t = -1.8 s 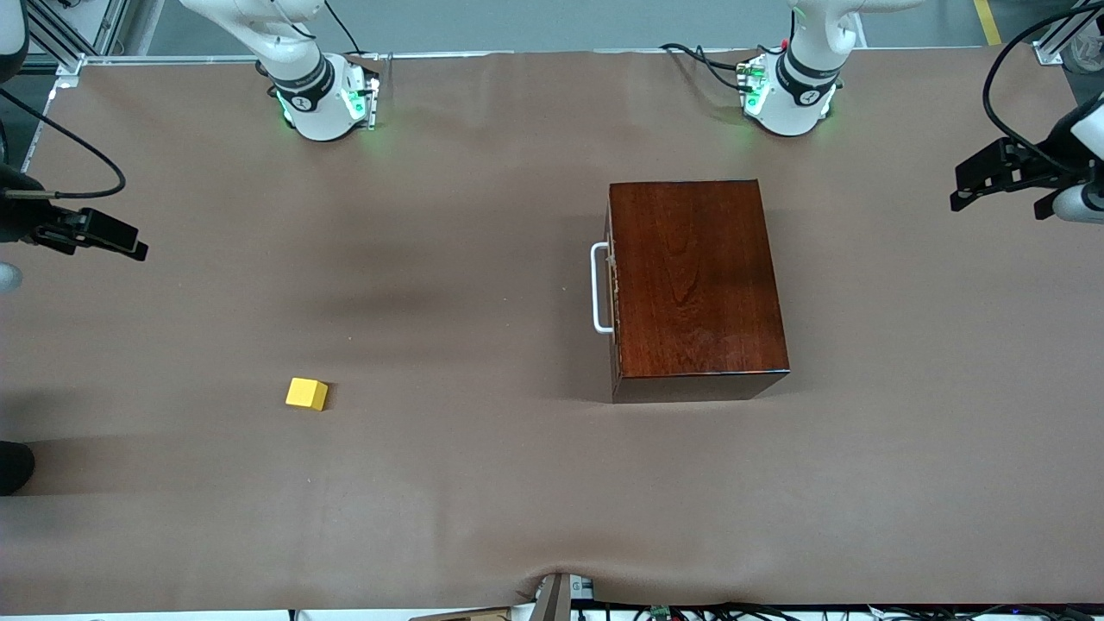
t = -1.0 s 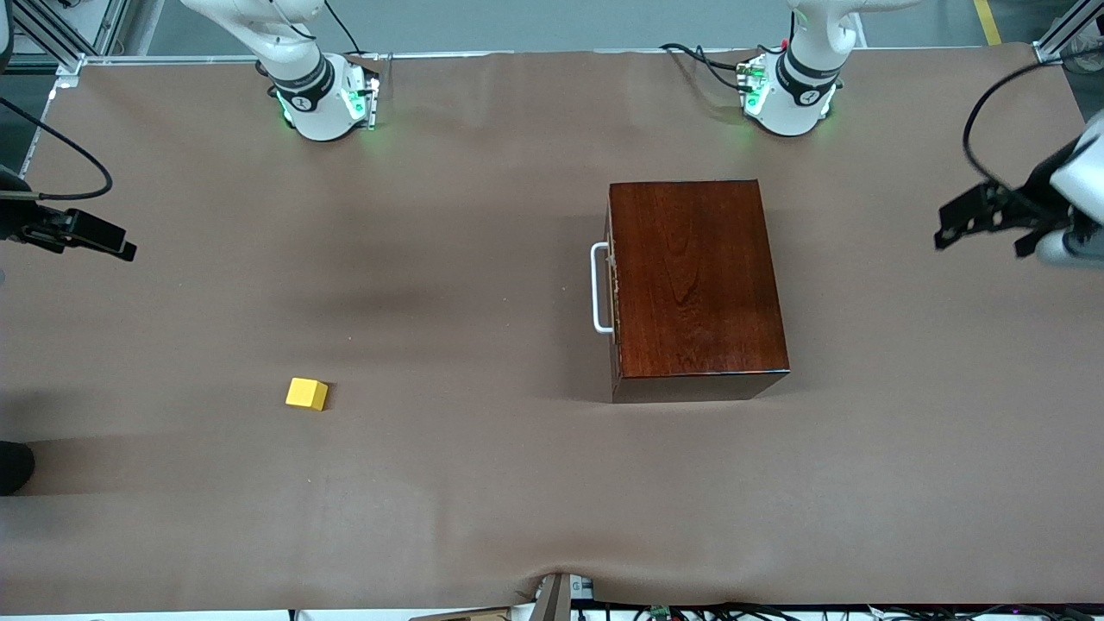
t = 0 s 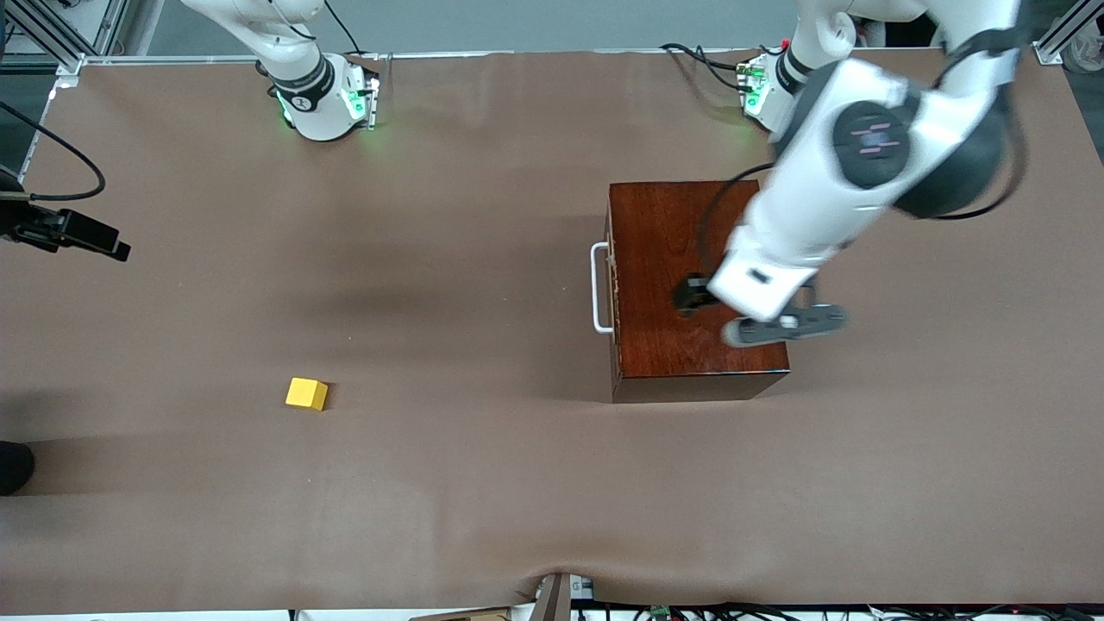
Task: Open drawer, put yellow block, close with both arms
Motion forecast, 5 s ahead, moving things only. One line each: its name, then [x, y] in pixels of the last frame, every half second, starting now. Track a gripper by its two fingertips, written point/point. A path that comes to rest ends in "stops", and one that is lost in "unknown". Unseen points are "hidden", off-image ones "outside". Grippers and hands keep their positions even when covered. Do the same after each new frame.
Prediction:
wooden drawer with white handle: [681, 288] [681, 288] [681, 288] [681, 288] [681, 288] [681, 288] [642, 291] [604, 293] stops
robot's left gripper: [684, 312]/[744, 302] [578, 303]/[636, 296] [526, 285]/[580, 282] [546, 297]/[597, 291] [550, 298]/[598, 294] [550, 299]/[597, 294] [523, 305]/[571, 299] [456, 301]/[506, 301] [477, 349]/[533, 343] [632, 452]/[682, 427] [774, 493]/[819, 461]
robot's right gripper: [60, 246]/[124, 254] [60, 246]/[124, 254] [60, 246]/[124, 254] [59, 246]/[124, 254] [50, 244]/[113, 254] [50, 244]/[114, 254] [50, 244]/[114, 254] [62, 252]/[124, 261] [134, 318]/[189, 324] [213, 367]/[261, 371] [258, 396]/[303, 399]

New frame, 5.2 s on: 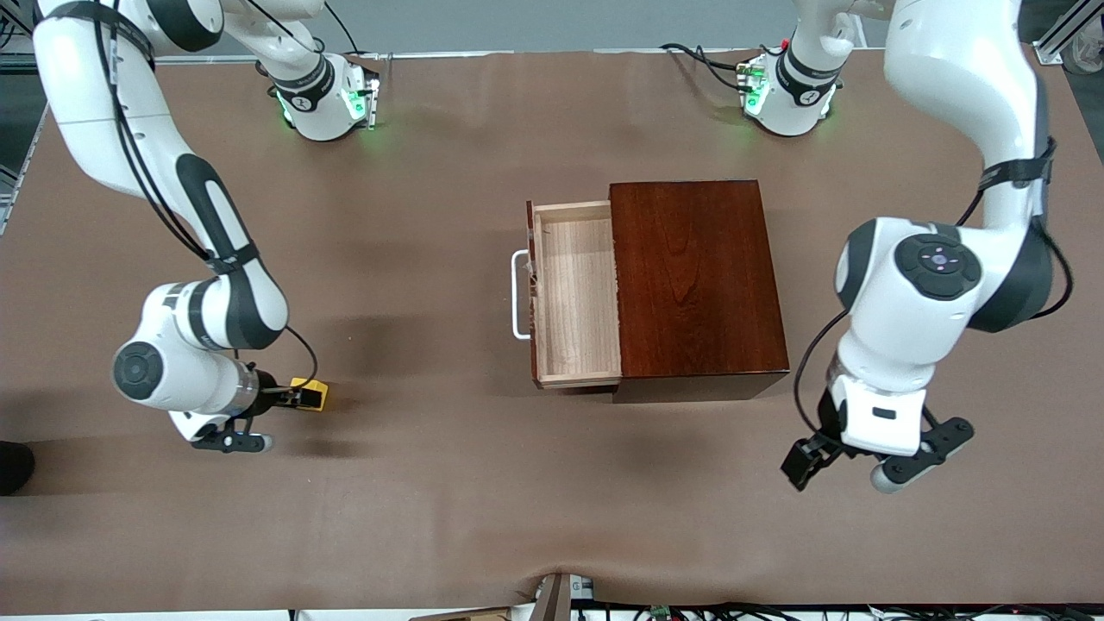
yellow block: [307, 395] [307, 395] [306, 381] [364, 349] [452, 315] [520, 288] [570, 273] [571, 285] stops
robot's left gripper: [798, 486]/[845, 456] [856, 426]/[913, 405] [889, 348]/[955, 338] [883, 267]/[957, 265] [916, 218]/[990, 217] [903, 203]/[975, 206] [889, 223]/[958, 226] [890, 229]/[959, 228] [851, 261]/[913, 245] [763, 318]/[814, 288] [645, 317]/[686, 279]
robot's right gripper: [271, 400]/[315, 403] [296, 393]/[322, 395] [291, 381]/[318, 386] [351, 347]/[379, 362] [440, 308]/[461, 332] [520, 273]/[533, 302] [562, 263]/[570, 292] [567, 275]/[572, 302] [566, 269]/[574, 307] [527, 266]/[541, 318] [407, 296]/[420, 355]

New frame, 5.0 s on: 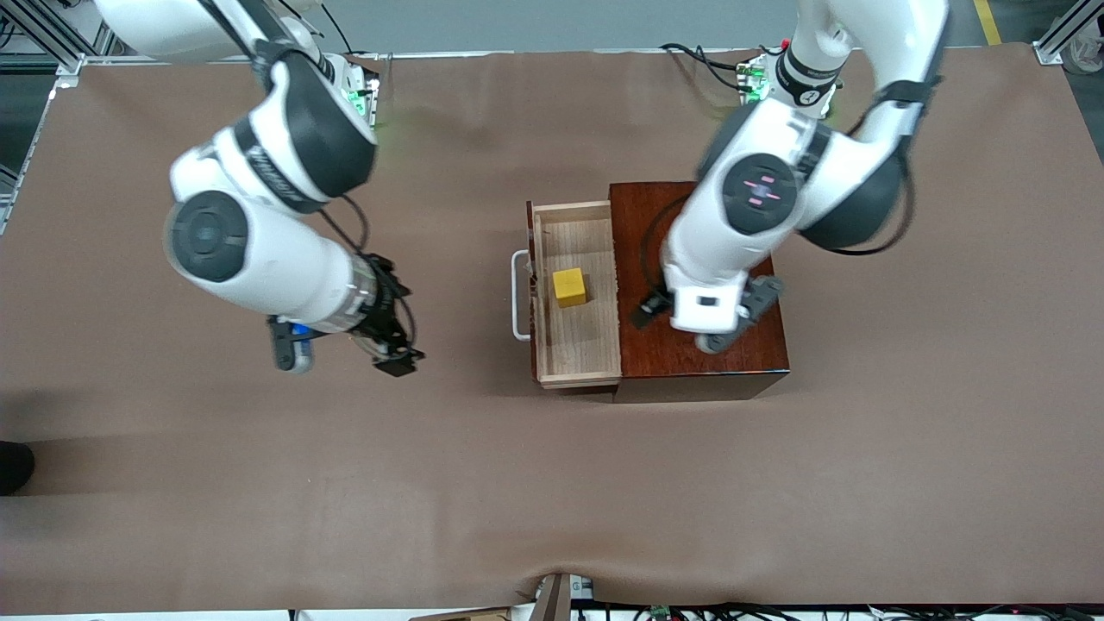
wooden drawer with white handle: [604, 293] [604, 293] [604, 293] [604, 293] [612, 293] [644, 291] [668, 289] [681, 288] stops
robot's left gripper: [642, 317]/[683, 278] [545, 297]/[573, 253] [506, 314]/[512, 268] [510, 304]/[512, 258] [530, 307]/[530, 259] [564, 308]/[562, 260] [591, 303]/[586, 253] [609, 301]/[602, 251] [609, 293]/[603, 242] [663, 289]/[664, 230] [828, 333]/[835, 269]
robot's right gripper: [403, 296]/[416, 354] [254, 273]/[290, 323] [95, 240]/[159, 255] [50, 179]/[125, 177] [71, 191]/[141, 189] [36, 187]/[113, 188] [40, 189]/[116, 190] [43, 189]/[119, 189] stops

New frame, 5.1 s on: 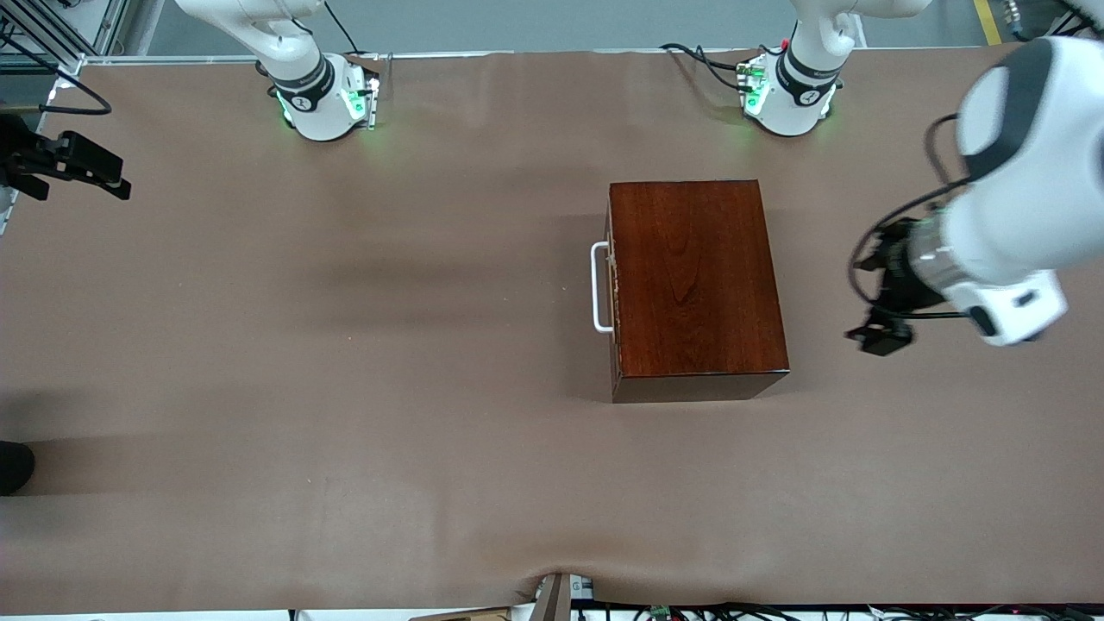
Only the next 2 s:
robot's left gripper: [852, 335]/[861, 270] [956, 316]/[989, 263] [932, 265]/[994, 243] [903, 197]/[974, 199] [914, 204]/[987, 209]

